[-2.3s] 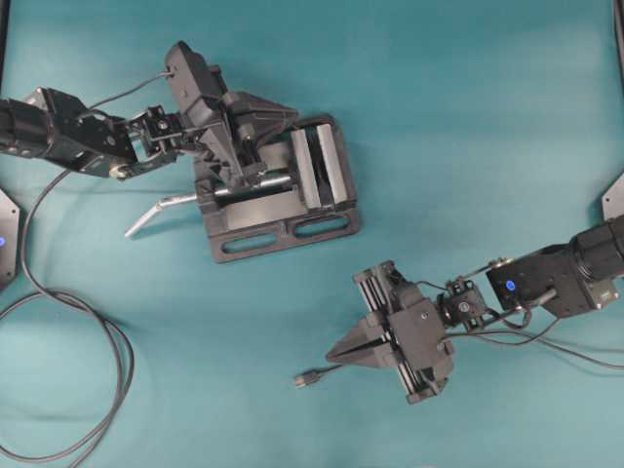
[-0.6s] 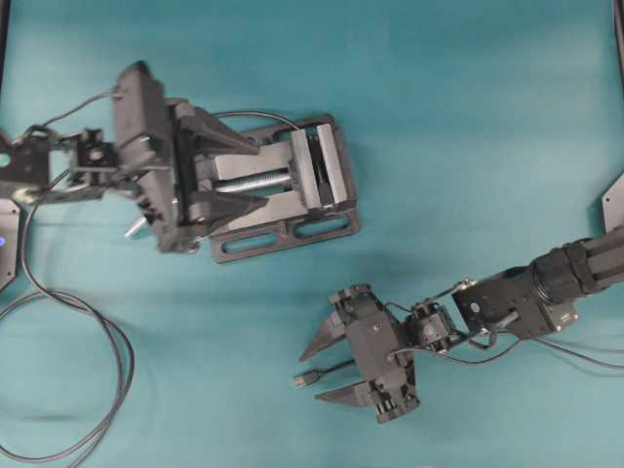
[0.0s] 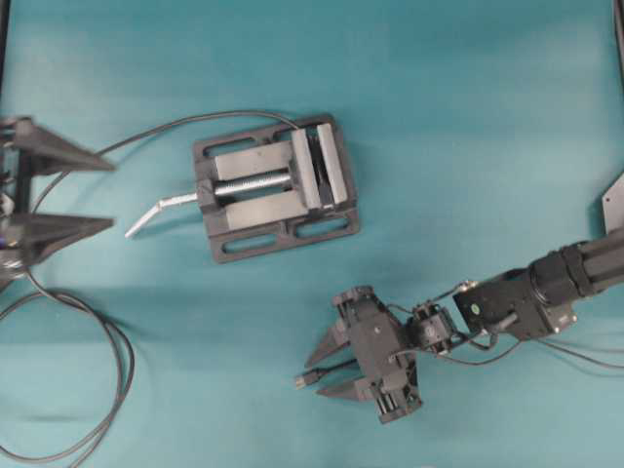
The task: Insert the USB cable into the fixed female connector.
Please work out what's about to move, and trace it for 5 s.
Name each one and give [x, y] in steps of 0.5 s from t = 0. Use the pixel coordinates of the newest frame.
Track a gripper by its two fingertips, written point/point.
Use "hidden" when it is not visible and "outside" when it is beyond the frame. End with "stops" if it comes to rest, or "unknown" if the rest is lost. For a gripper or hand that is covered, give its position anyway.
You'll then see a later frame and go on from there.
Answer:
black USB cable plug: [308, 378] [309, 380] [308, 381] [305, 371] [303, 356] [308, 325] [323, 288] [336, 264] [339, 252] [336, 232] [333, 222]
robot's left gripper: [115, 159]/[114, 229] [85, 184]/[82, 249] [88, 181]/[85, 245] stops
robot's right gripper: [318, 400]/[303, 364] [319, 394]/[310, 374] [318, 393]/[311, 376] [314, 389]/[308, 371] [307, 361]/[306, 343] [308, 328]/[313, 311] [321, 288]/[334, 275] [329, 268]/[344, 258] [338, 256]/[355, 248] [326, 240]/[343, 233] [328, 226]/[346, 220]

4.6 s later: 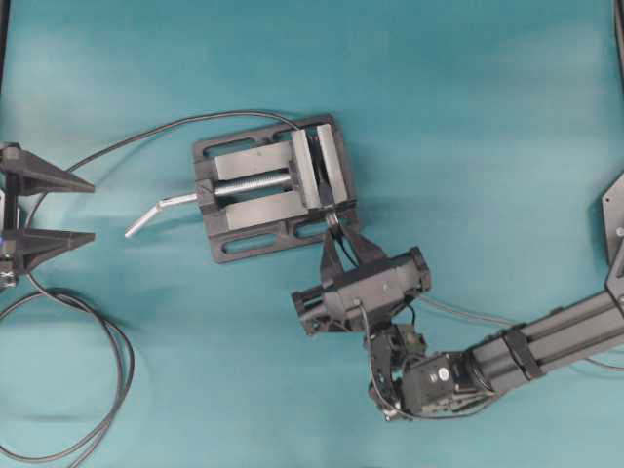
black USB cable plug: [334, 226] [333, 221] [331, 216] stops
robot's right gripper: [328, 232]/[345, 226] [328, 224]/[346, 218] [325, 222]/[342, 216] [325, 220]/[343, 215] [327, 218]/[344, 213] [324, 216]/[342, 211] [324, 213]/[342, 208] [322, 206]/[339, 201] [320, 201]/[337, 196] [319, 203]/[336, 198] [317, 211]/[333, 205]

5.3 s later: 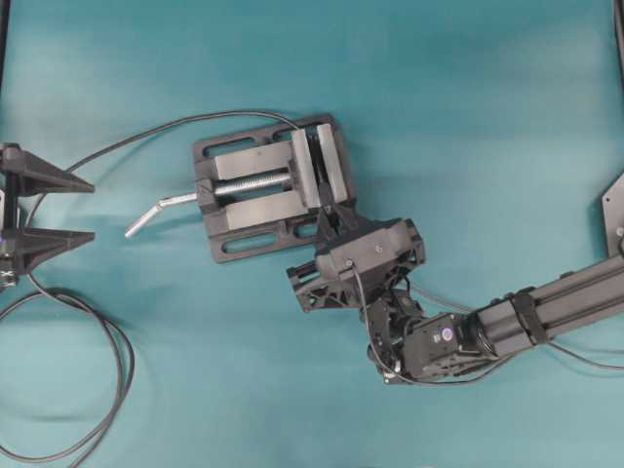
black USB cable plug: [330, 213] [330, 213] [330, 213] [330, 237] [331, 260] [350, 270] [376, 280] [401, 291] [407, 292] [403, 288] [403, 288]
robot's left gripper: [89, 181]/[90, 243] [89, 181]/[90, 243] [89, 181]/[90, 243] [89, 181]/[90, 243] [89, 181]/[90, 243] [89, 181]/[90, 243] [89, 181]/[90, 243] [90, 185]/[89, 247] [91, 194]/[87, 257] stops
robot's right gripper: [319, 210]/[335, 204] [322, 210]/[337, 204] [319, 223]/[334, 216] [321, 234]/[337, 227] [319, 255]/[334, 247] [346, 263]/[358, 250] [387, 312]/[386, 295] [395, 307]/[393, 290] [402, 321]/[395, 271] [419, 304]/[413, 256] [470, 263]/[468, 229]

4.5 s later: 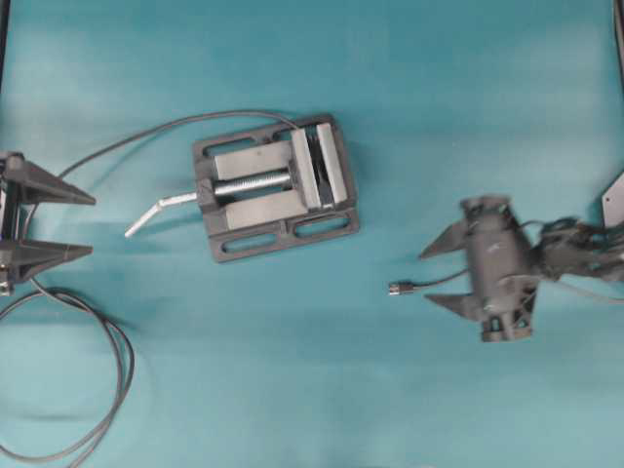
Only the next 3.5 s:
robot's right gripper: [419, 305]/[413, 257] [470, 264]/[467, 229] [481, 210]/[482, 204] [490, 218]/[490, 213] stops

